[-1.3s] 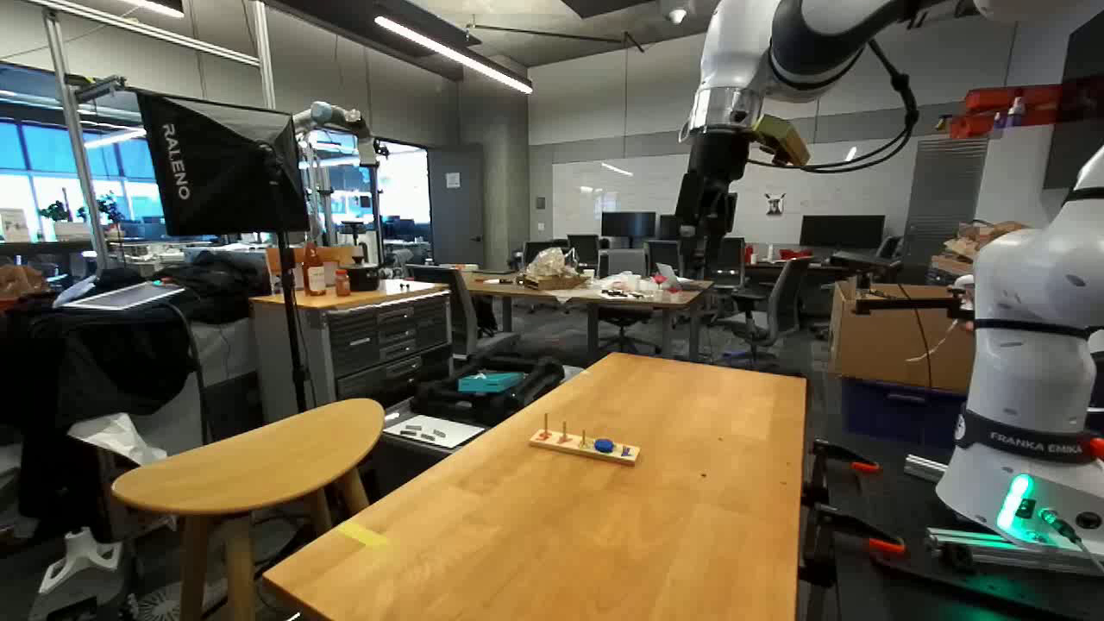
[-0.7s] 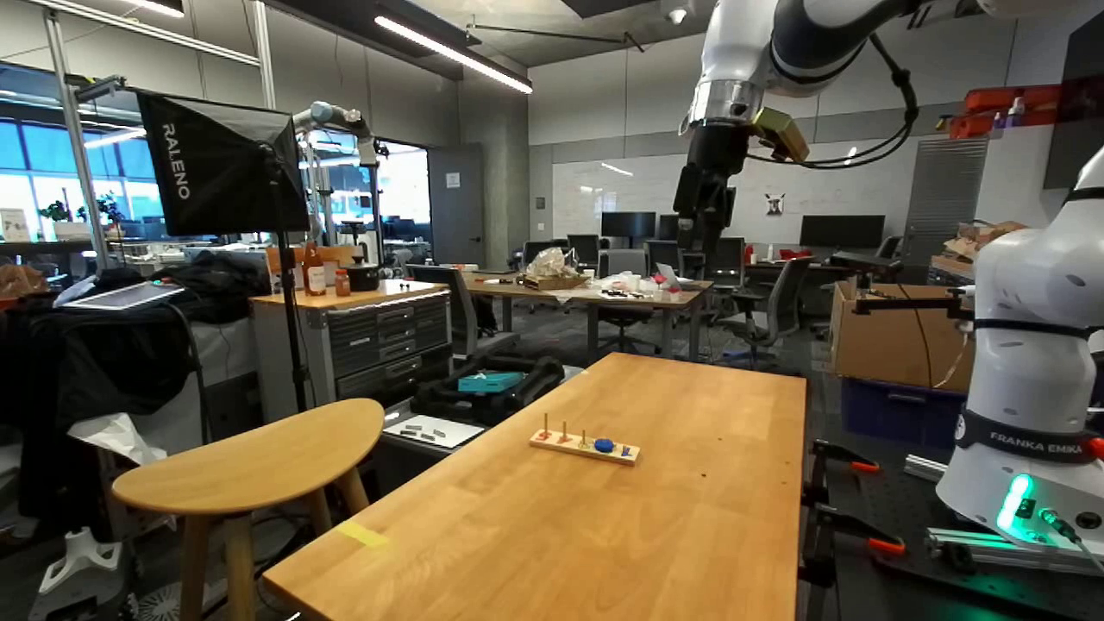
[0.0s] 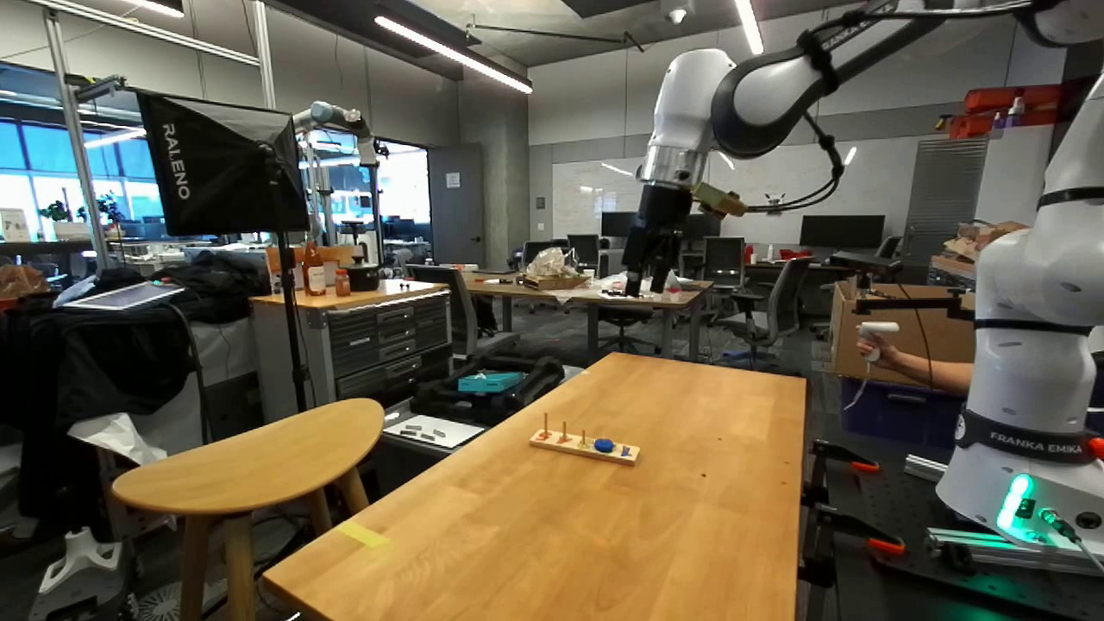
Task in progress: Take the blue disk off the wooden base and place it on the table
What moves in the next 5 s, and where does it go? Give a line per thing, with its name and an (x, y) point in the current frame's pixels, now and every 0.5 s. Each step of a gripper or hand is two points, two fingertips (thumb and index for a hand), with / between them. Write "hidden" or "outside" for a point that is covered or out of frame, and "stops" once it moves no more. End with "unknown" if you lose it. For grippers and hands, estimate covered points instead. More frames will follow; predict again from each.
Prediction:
blue disk: (604, 445) (604, 445) (604, 445) (604, 445) (604, 445) (604, 445) (604, 445) (600, 444) (580, 407) (589, 391) (621, 402)
white handheld controller: (875, 338) (859, 362) (844, 387) (833, 394) (827, 397) (829, 400) (831, 403) (837, 380) (854, 376) (864, 399) (867, 429)
human hand: (864, 331)/(857, 343) (850, 356)/(842, 368) (835, 381)/(827, 393) (825, 389)/(816, 400) (818, 394)/(810, 404) (820, 397)/(811, 407) (822, 399)/(813, 410) (829, 377)/(821, 387) (848, 373)/(841, 384) outside outside
gripper: (656, 291)/(633, 295) (628, 346)/(607, 359) (630, 383)/(610, 399) (620, 409)/(598, 426) (608, 420)/(585, 438) (613, 427)/(590, 446) (610, 436)/(591, 452) (607, 440)/(596, 449) (585, 413)/(572, 420) (590, 363)/(577, 368) (628, 389)/(616, 395)

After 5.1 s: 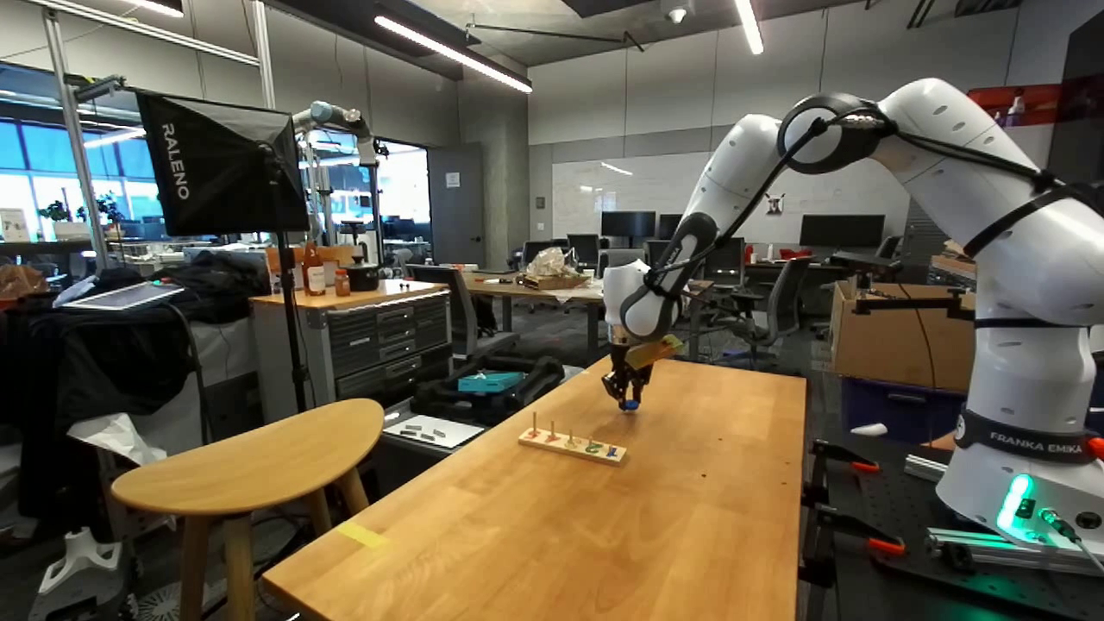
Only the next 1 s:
white handheld controller: (868, 436) (898, 343) (938, 299)
human hand: outside (890, 331)/(881, 343) (931, 293)/(921, 306)
gripper: (636, 401)/(623, 407) (632, 403)/(613, 414) (618, 353)/(592, 363)

